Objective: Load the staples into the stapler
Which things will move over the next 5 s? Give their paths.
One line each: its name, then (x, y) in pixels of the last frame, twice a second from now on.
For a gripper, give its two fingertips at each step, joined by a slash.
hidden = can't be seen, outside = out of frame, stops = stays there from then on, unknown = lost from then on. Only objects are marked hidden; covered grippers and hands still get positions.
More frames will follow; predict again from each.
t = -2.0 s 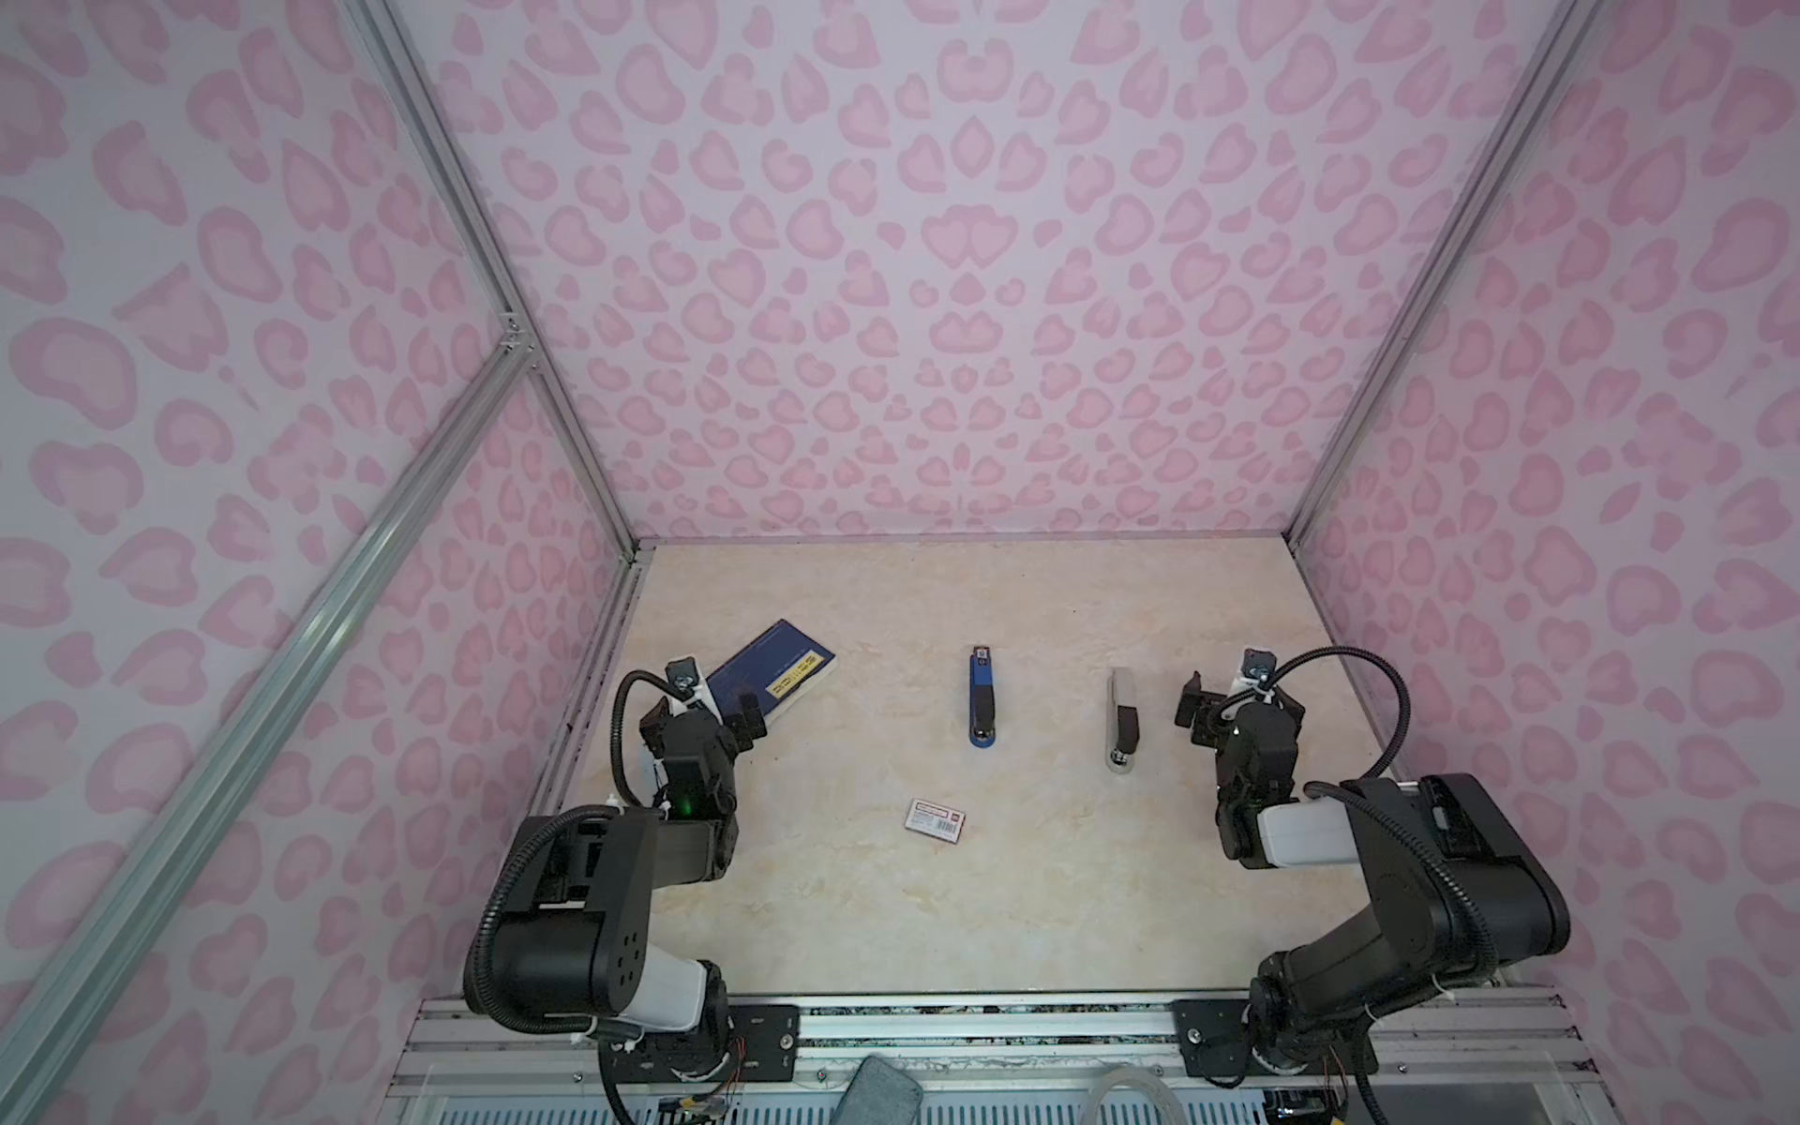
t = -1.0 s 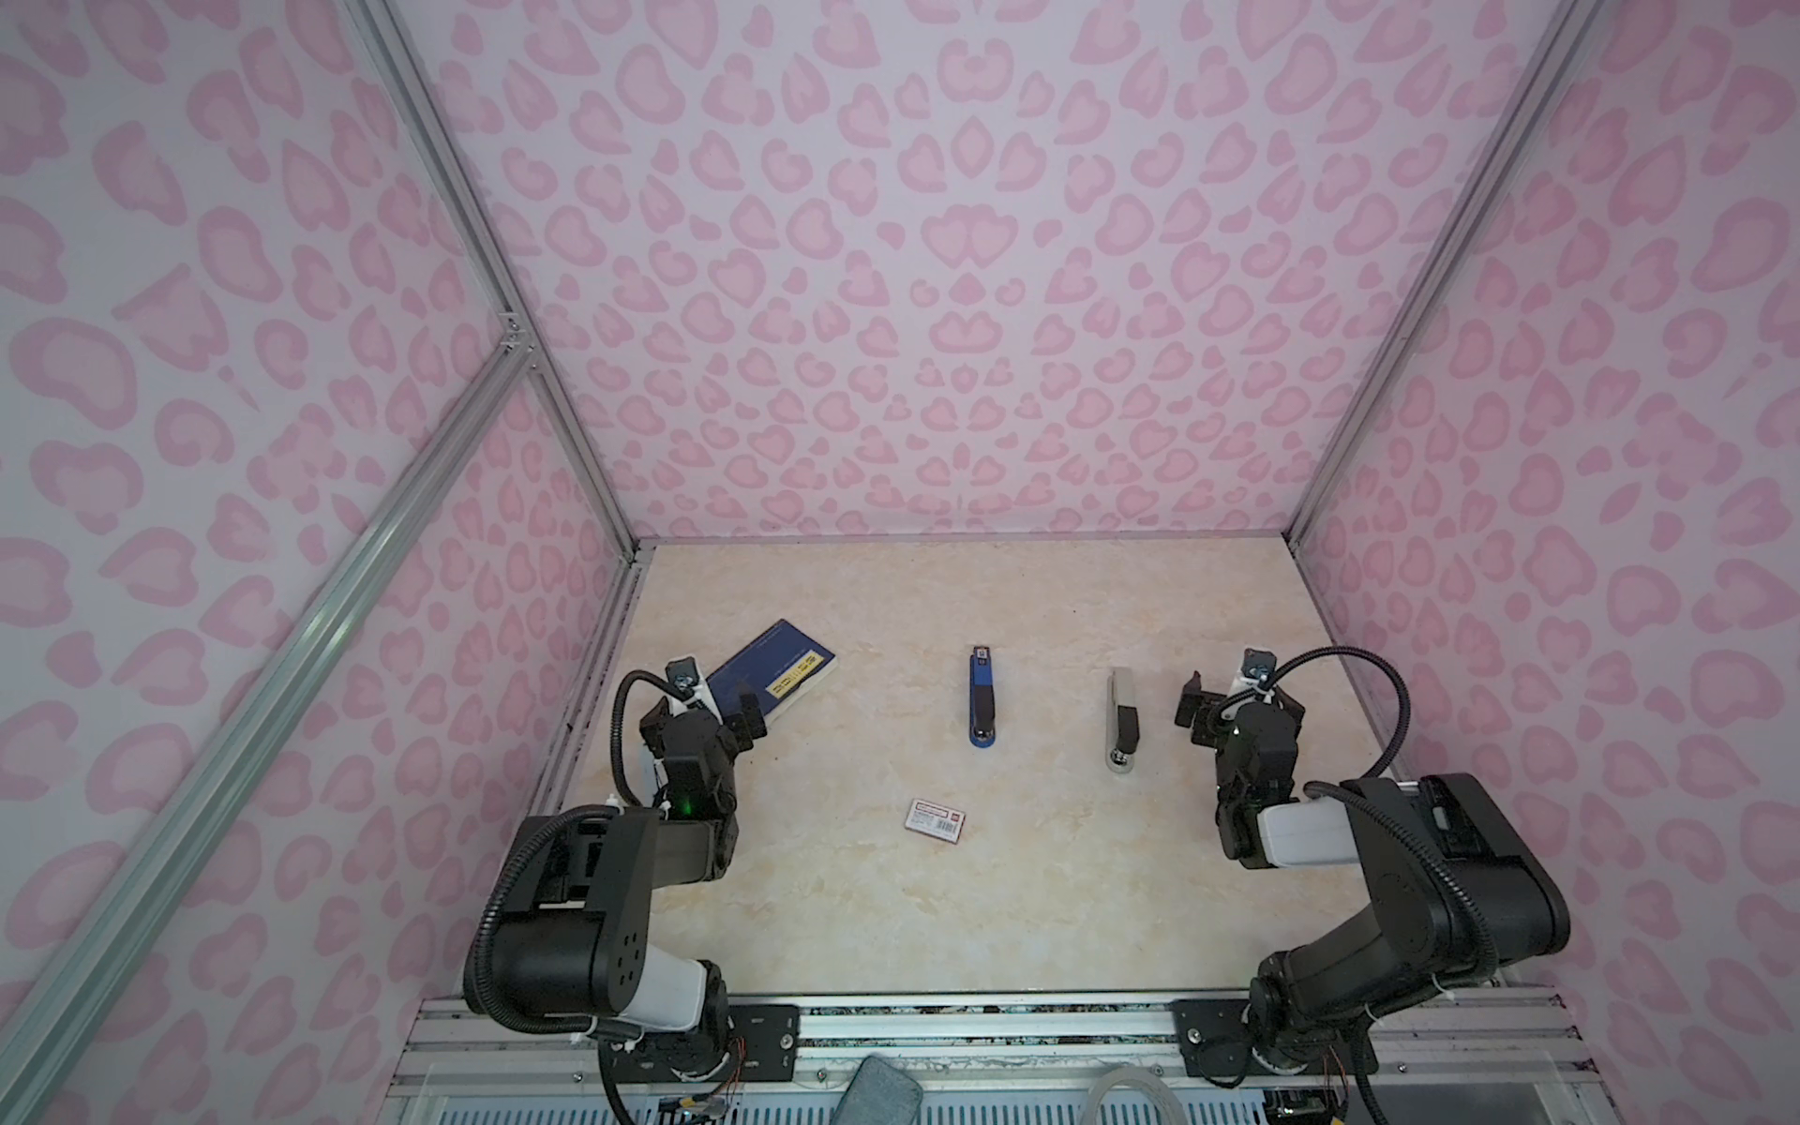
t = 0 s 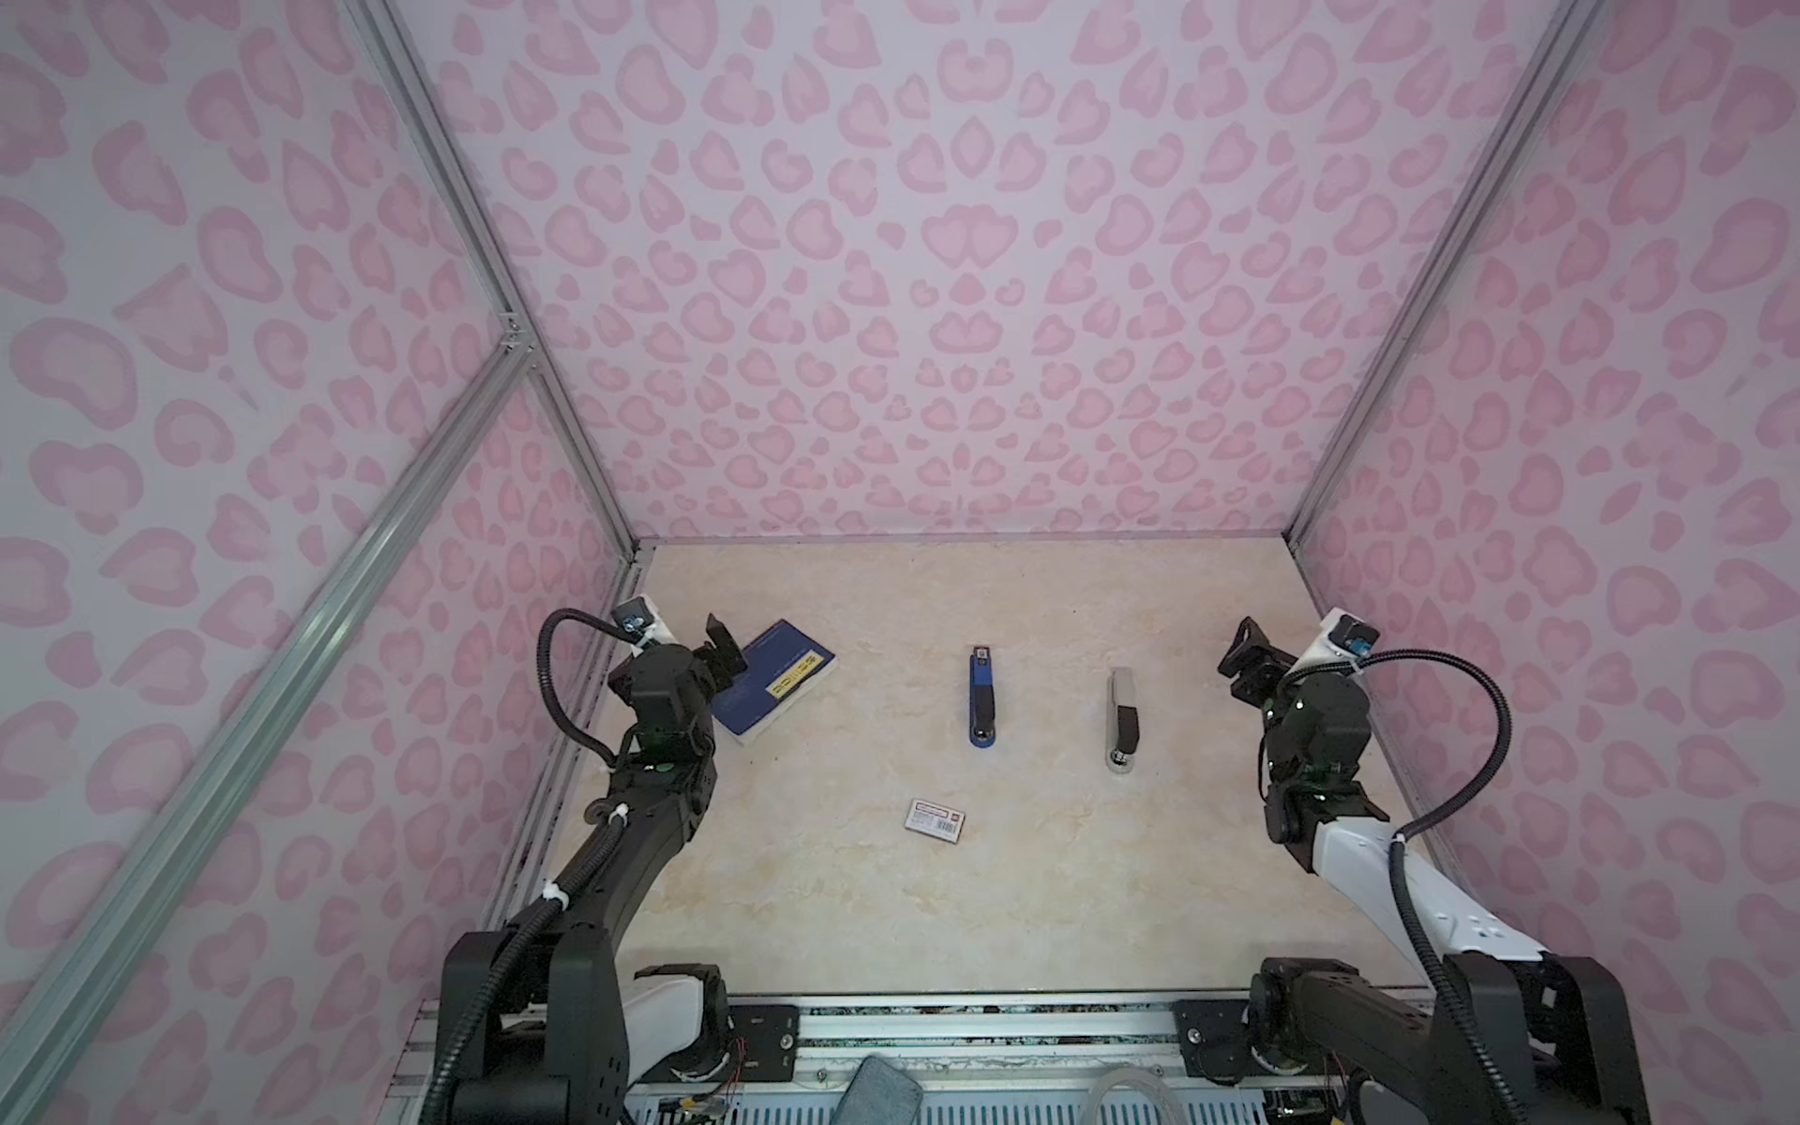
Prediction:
blue stapler: (982, 695) (982, 695) (982, 695) (941, 704) (924, 708) (936, 707) stops
robot's left gripper: (644, 649)/(712, 618) (753, 690)/(801, 667) (773, 744)/(821, 721) (775, 748)/(823, 725) (786, 750)/(834, 727) (829, 728)/(875, 712) (888, 707)/(938, 699) (929, 723)/(980, 698) (955, 723)/(991, 696) (966, 729)/(986, 715) (966, 733)/(985, 719)
robot's right gripper: (1246, 622)/(1300, 648) (1037, 655)/(1078, 656) (966, 666)/(1008, 665) (914, 698)/(950, 690) (914, 721)/(947, 707) (972, 732)/(1005, 719) (1000, 739)/(1030, 731) (1002, 745)/(1033, 739) (1008, 755)/(1038, 748) (995, 764)/(1024, 757) (984, 761)/(1012, 754)

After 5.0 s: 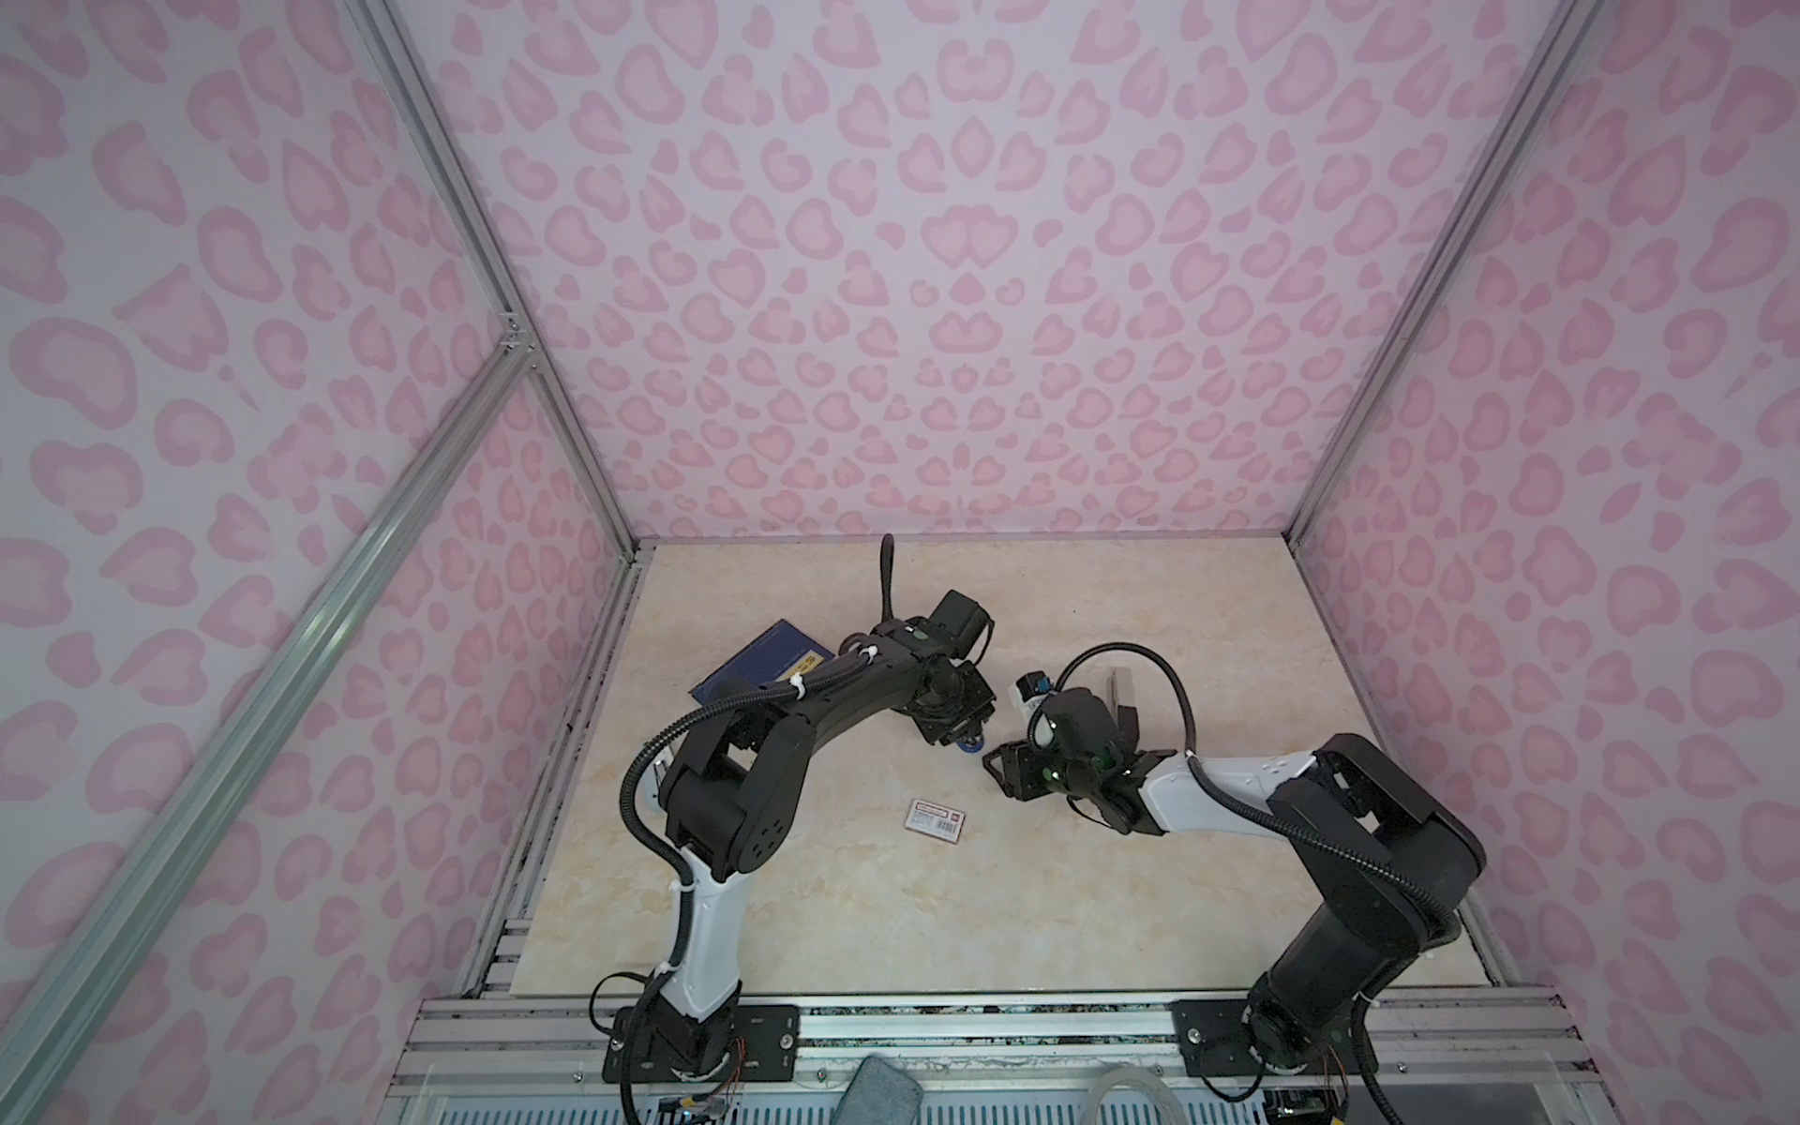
robot's left gripper: (966, 733)/(985, 719) (961, 729)/(984, 712) (965, 722)/(978, 713) (968, 723)/(982, 713) (965, 731)/(979, 720) (963, 733)/(977, 722) (957, 732)/(971, 721) (929, 699)/(942, 686) (905, 629)/(906, 628) (898, 679)/(925, 653) (919, 768)/(958, 747)

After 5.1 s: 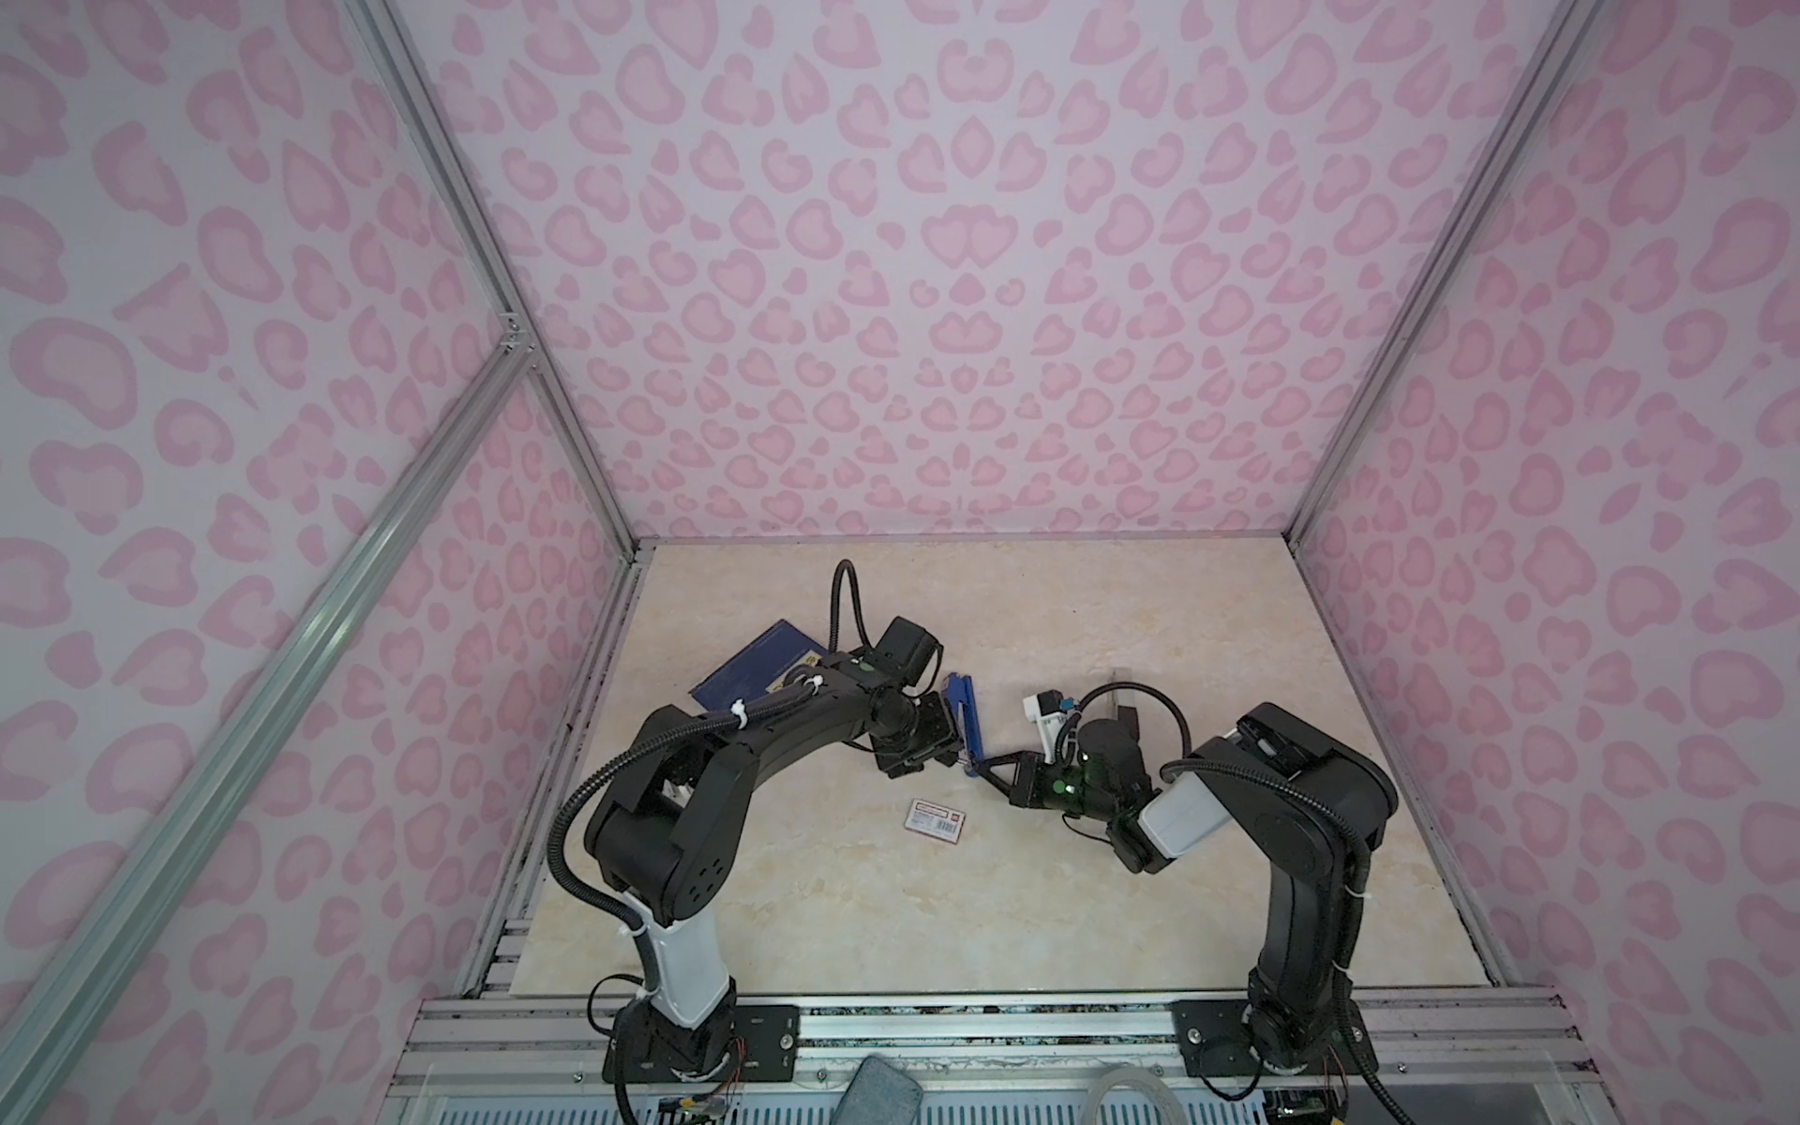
blue stapler: (962, 723) (960, 723) (960, 716) (962, 706) (965, 695) (957, 695) (958, 698) (965, 703) (939, 678) (945, 683) (956, 687)
robot's left gripper: (925, 764)/(962, 744) (955, 750)/(967, 743) (959, 750)/(974, 741) (949, 736)/(963, 725) (914, 665)/(926, 652) (892, 636)/(902, 624) (891, 636)/(902, 621) (872, 631)/(889, 604) (855, 707)/(876, 680) (889, 724)/(916, 702) (937, 723)/(970, 710)

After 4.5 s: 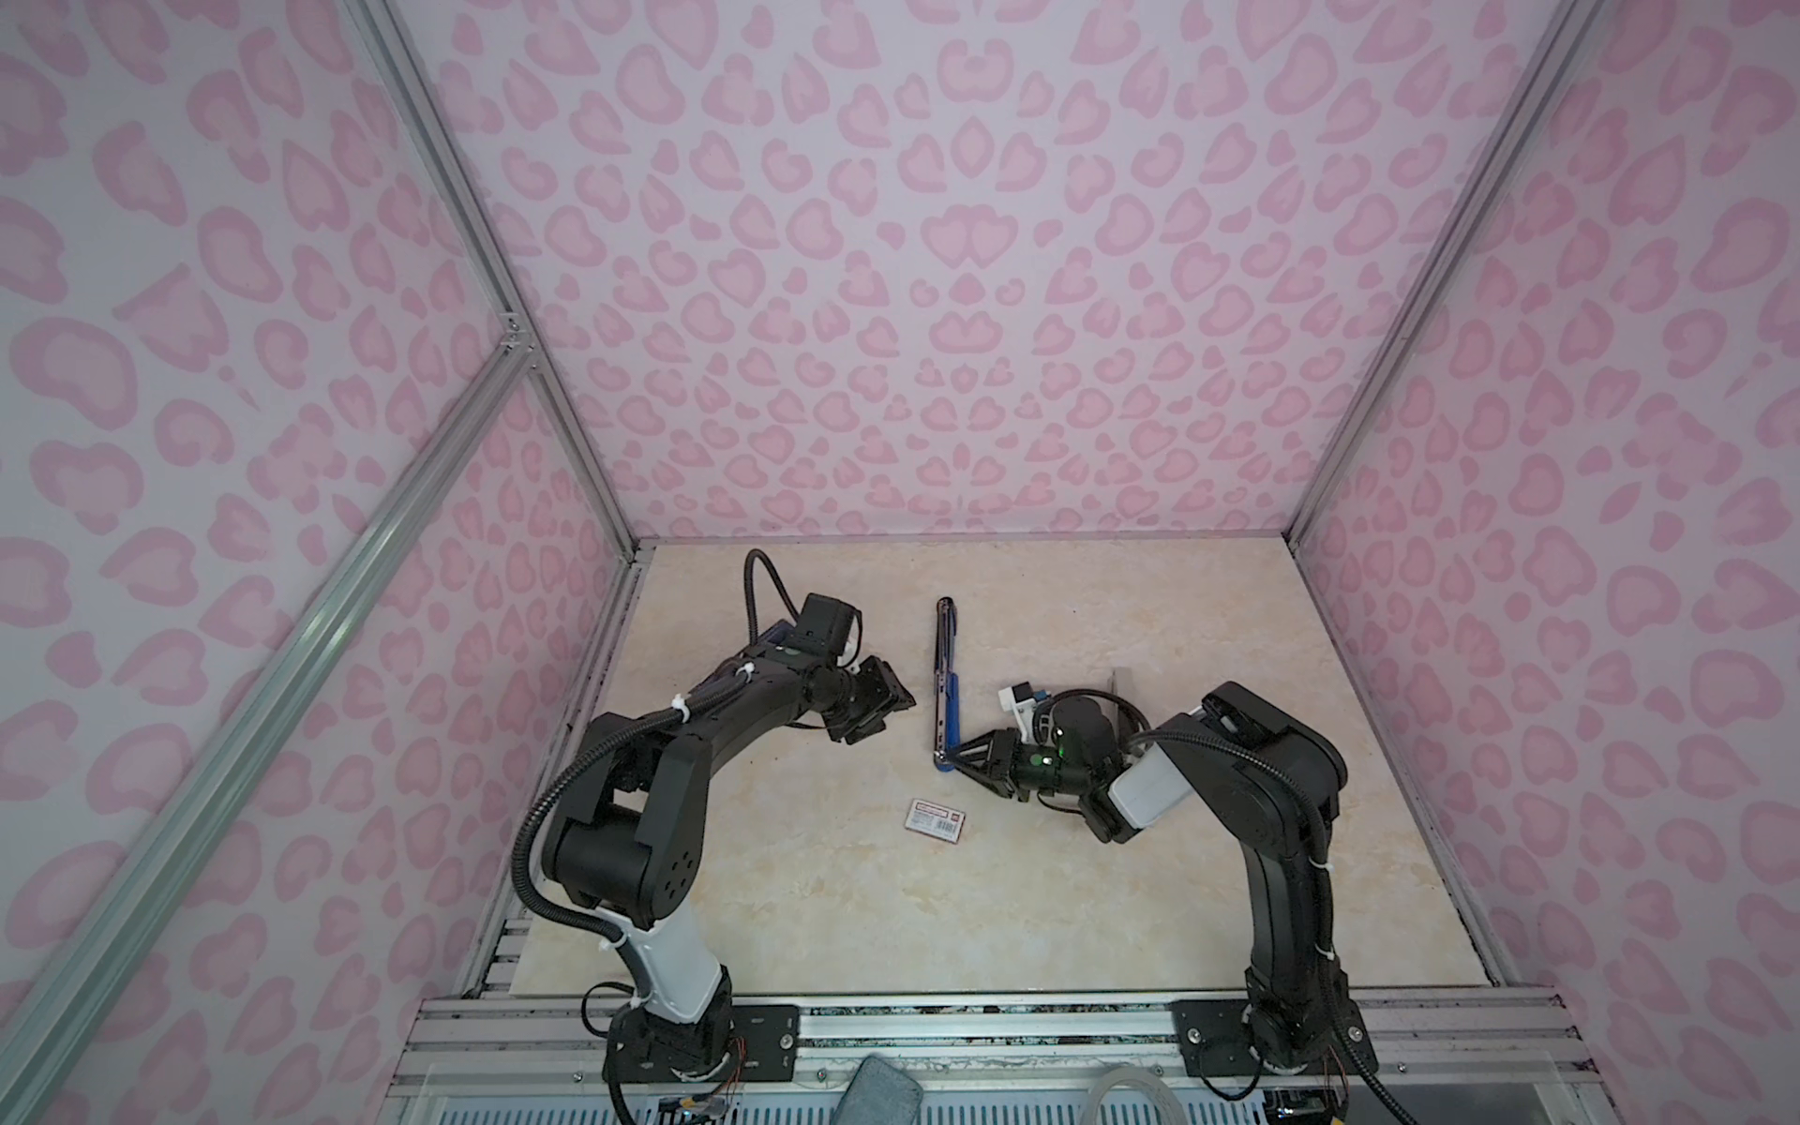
blue stapler: (945, 683) (956, 687) (951, 689) (924, 690) (897, 691) (880, 692) stops
grey and black stapler: (1122, 717) (1122, 717) (1122, 717) (1122, 717) (1122, 717) (1122, 717) (1102, 718) (1050, 719) (1020, 723) (1004, 728) (1004, 728)
robot's left gripper: (889, 724)/(916, 702) (937, 723)/(970, 710) (953, 727)/(976, 721) (899, 724)/(908, 722) (865, 714)/(898, 712) (875, 723)/(907, 718) (879, 750)/(911, 743) (874, 743)/(904, 735) (871, 737)/(904, 726) (926, 724)/(960, 712) (988, 732)/(1023, 722)
robot's right gripper: (952, 758)/(959, 766) (974, 757)/(991, 773) (980, 766)/(998, 776) (994, 769)/(1017, 776) (1050, 726)/(1088, 730) (1129, 721)/(1176, 728) (1115, 728)/(1155, 732) (1063, 730)/(1080, 728) (991, 737)/(1020, 730) (1050, 742)/(1081, 743) (1067, 773)/(1097, 777)

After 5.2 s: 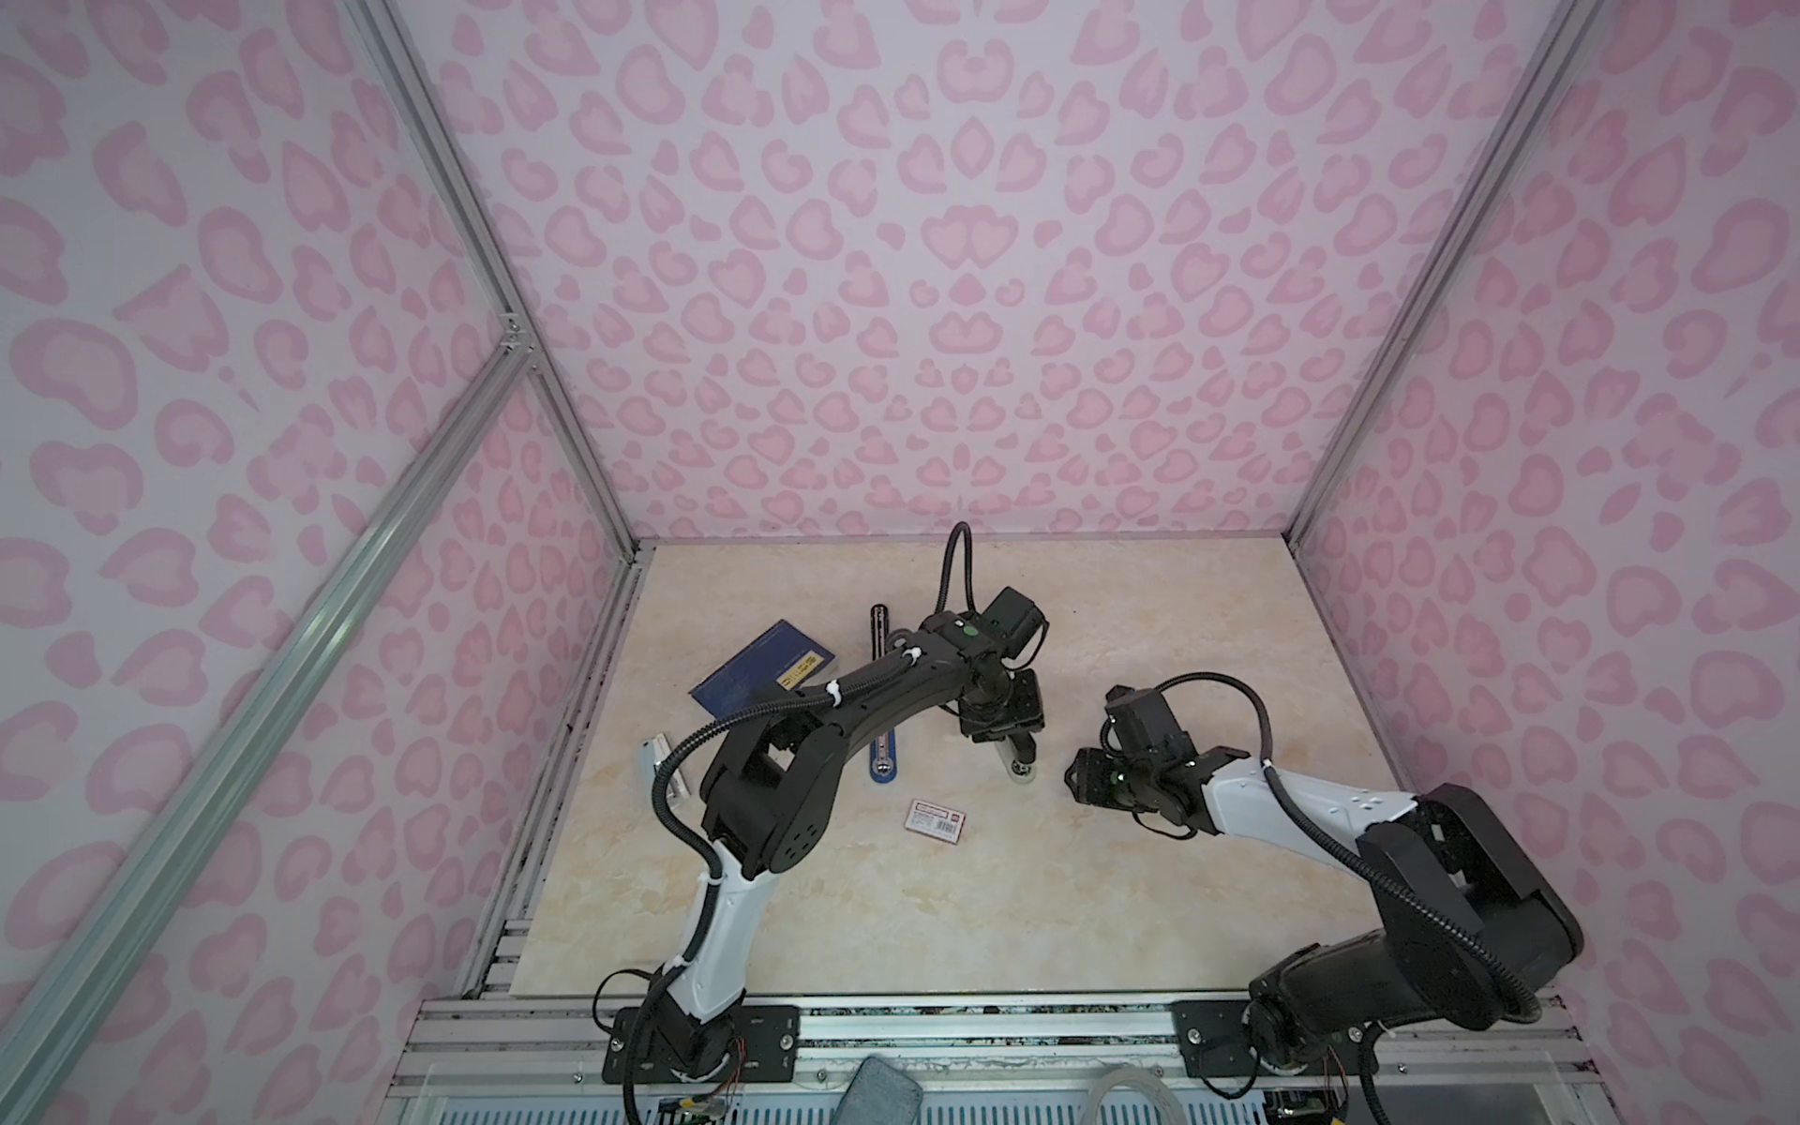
robot's left gripper: (1009, 735)/(1040, 727) (1011, 748)/(1032, 743) (1012, 746)/(1029, 742) (1005, 742)/(1023, 738) (1002, 744)/(1019, 739) (1006, 718)/(1023, 711) (1010, 726)/(1026, 719) (979, 681)/(994, 672) (961, 634)/(973, 626) (954, 648)/(973, 635) (966, 740)/(1001, 723)
robot's right gripper: (1067, 778)/(1095, 783) (1056, 774)/(1082, 778) (1043, 772)/(1065, 777) (1025, 769)/(1039, 775) (1017, 772)/(1027, 779) (1016, 772)/(1022, 777) (1027, 770)/(1028, 771) (1015, 779)/(1016, 780) (1005, 796)/(1006, 797) (1012, 804)/(1013, 804) (1009, 782)/(1009, 783)

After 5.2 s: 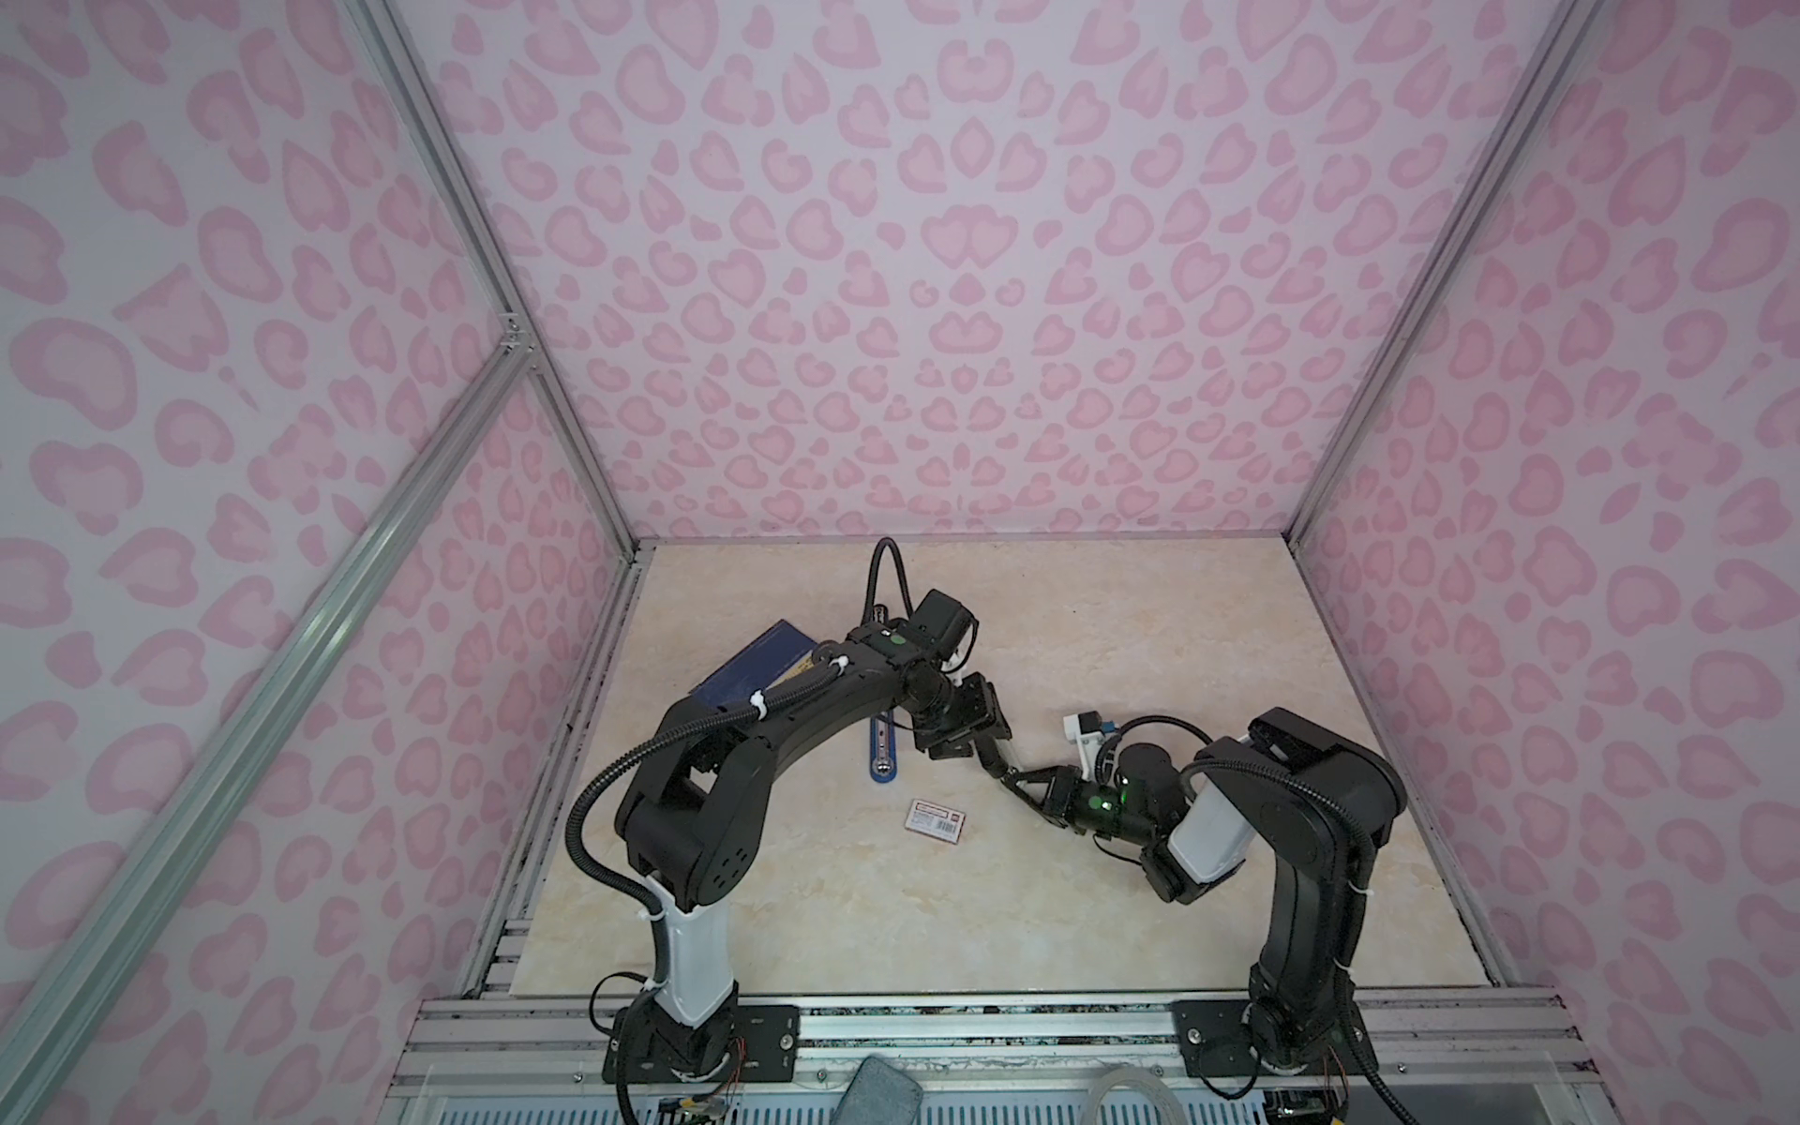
grey and black stapler: (990, 742) (990, 738) (993, 728) (995, 708) (989, 695) (974, 706) (965, 720) (960, 716) (954, 706) stops
robot's left gripper: (976, 752)/(1011, 735) (984, 766)/(1014, 754) (983, 743)/(998, 736) (961, 676)/(975, 667) (957, 644)/(970, 636) (935, 643)/(948, 634) (925, 649)/(950, 629) (910, 623)/(936, 601) (883, 702)/(910, 679) (854, 751)/(884, 730) (880, 795)/(910, 787)

